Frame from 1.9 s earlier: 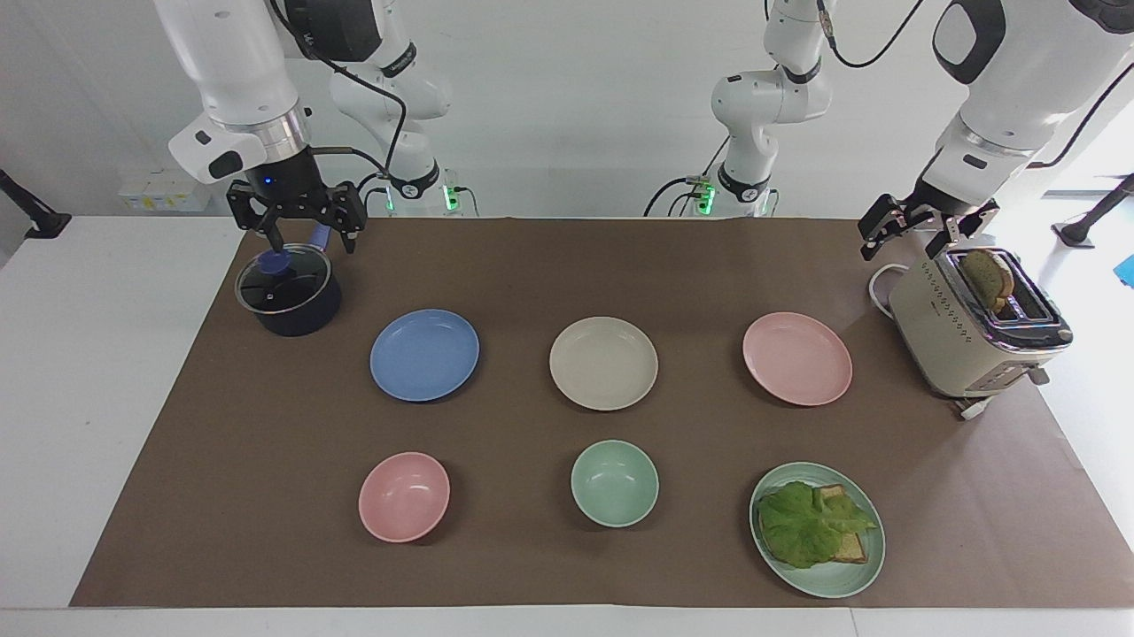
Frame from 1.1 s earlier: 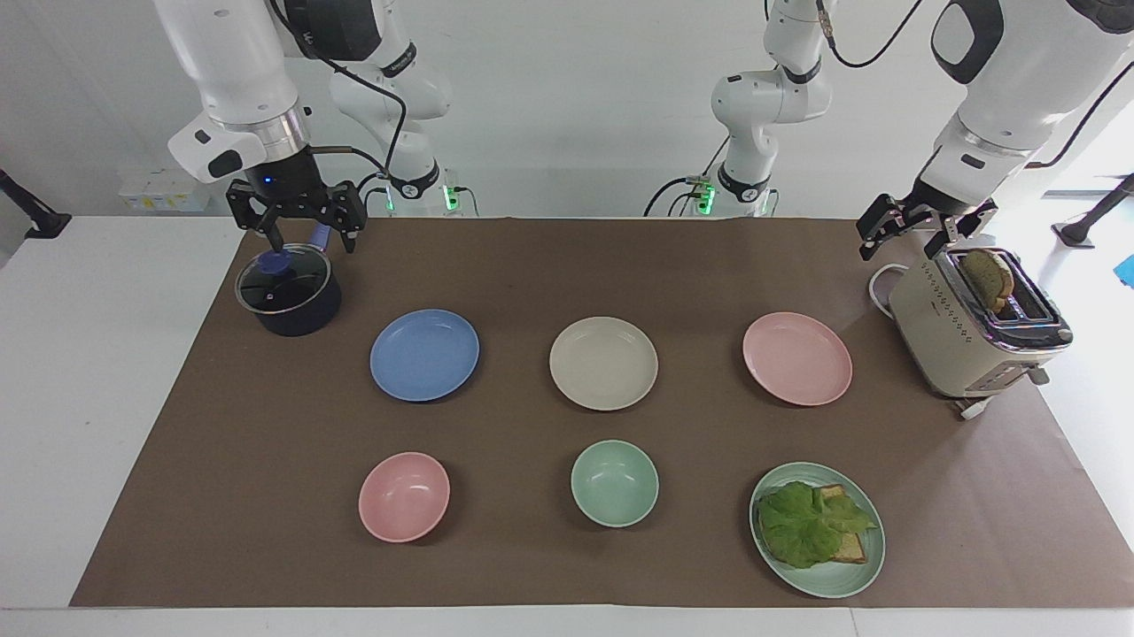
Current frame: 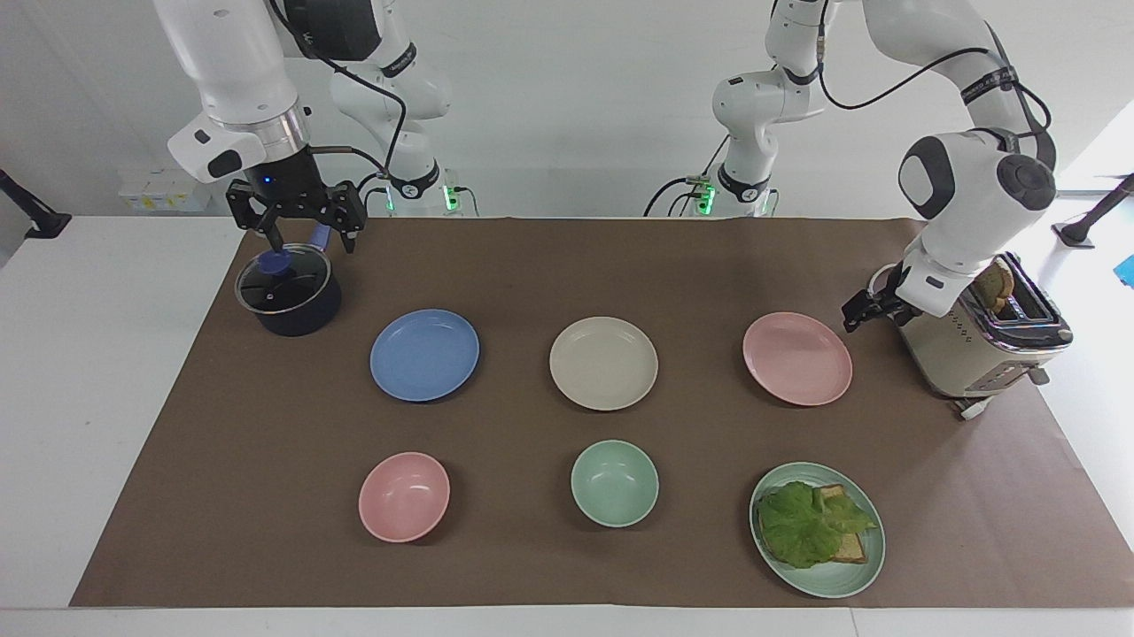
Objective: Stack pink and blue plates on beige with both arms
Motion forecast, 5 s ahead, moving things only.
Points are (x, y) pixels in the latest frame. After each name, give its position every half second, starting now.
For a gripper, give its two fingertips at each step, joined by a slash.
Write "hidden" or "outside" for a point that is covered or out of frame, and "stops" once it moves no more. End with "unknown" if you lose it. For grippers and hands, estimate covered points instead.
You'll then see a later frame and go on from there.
pink plate: (797, 357) (797, 357) (796, 356) (760, 347) (679, 330) (611, 349) (604, 358) stops
robot's left gripper: (842, 343)/(886, 335) (824, 343)/(863, 332) (828, 339)/(839, 335) (825, 322)/(827, 322) (741, 306)/(743, 305) (656, 326)/(662, 325) (689, 345)/(729, 339) (841, 339)/(896, 335) (864, 285)/(927, 282) (869, 273)/(932, 271) (871, 273)/(933, 271)
robot's right gripper: (281, 246)/(348, 247) (281, 246)/(348, 247) (280, 246)/(346, 247) (280, 246)/(346, 247) (280, 246)/(346, 248) (280, 246)/(346, 247) (280, 246)/(346, 247) (280, 246)/(346, 247) (280, 249)/(346, 250) (290, 273)/(354, 274) (314, 309)/(373, 308)

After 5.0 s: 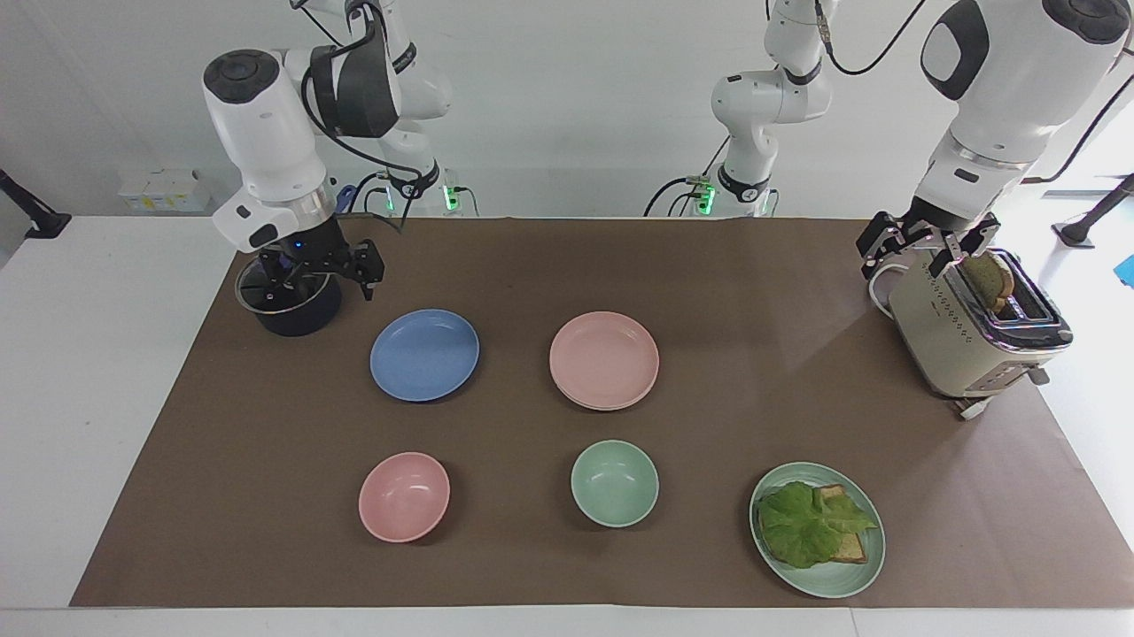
blue plate: (423, 354) (423, 354) (423, 354) (423, 354) (423, 356) (438, 356) (459, 338) (489, 327) (549, 324) (572, 334) (577, 339)
robot's right gripper: (313, 306)/(372, 306) (335, 337)/(389, 336) (347, 346)/(397, 345) (347, 355)/(393, 354) (366, 362)/(381, 362) (382, 355)/(386, 355) (404, 336)/(407, 336) (450, 326)/(452, 325) (497, 323)/(499, 323) (516, 335)/(518, 334) (531, 340)/(533, 340)

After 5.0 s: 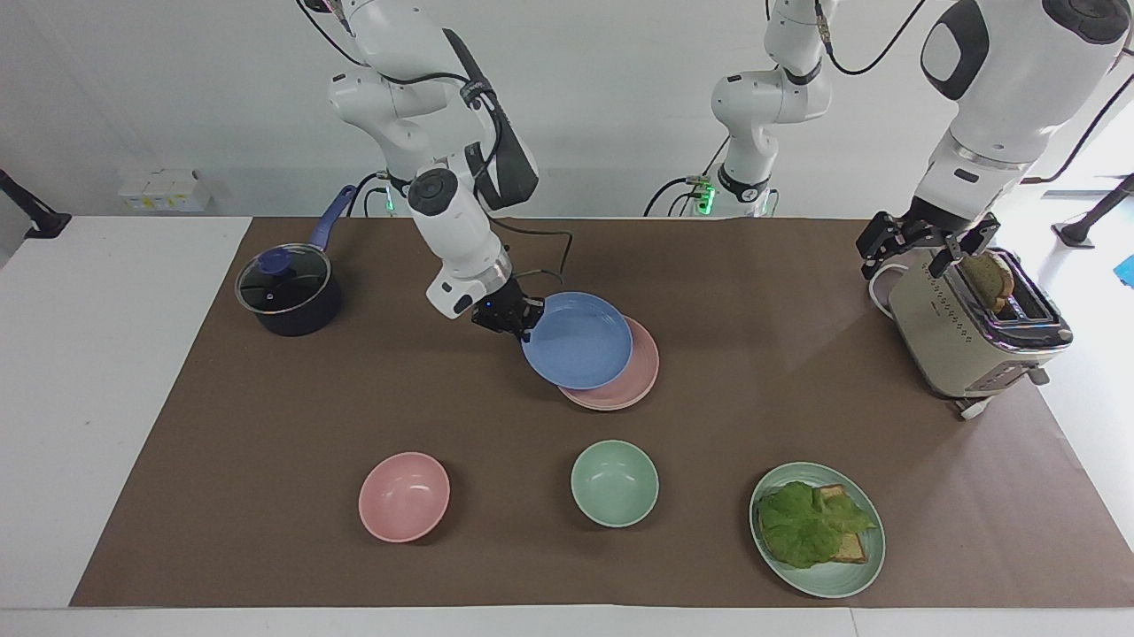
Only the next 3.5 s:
blue plate: (578, 340) (595, 349) (597, 357) stops
robot's right gripper: (533, 341)/(536, 340) (543, 350)/(545, 349) (540, 355)/(550, 353) (529, 353)/(573, 346) (427, 327)/(481, 323) (324, 255)/(385, 256) (285, 221)/(352, 223) (297, 224)/(362, 225)

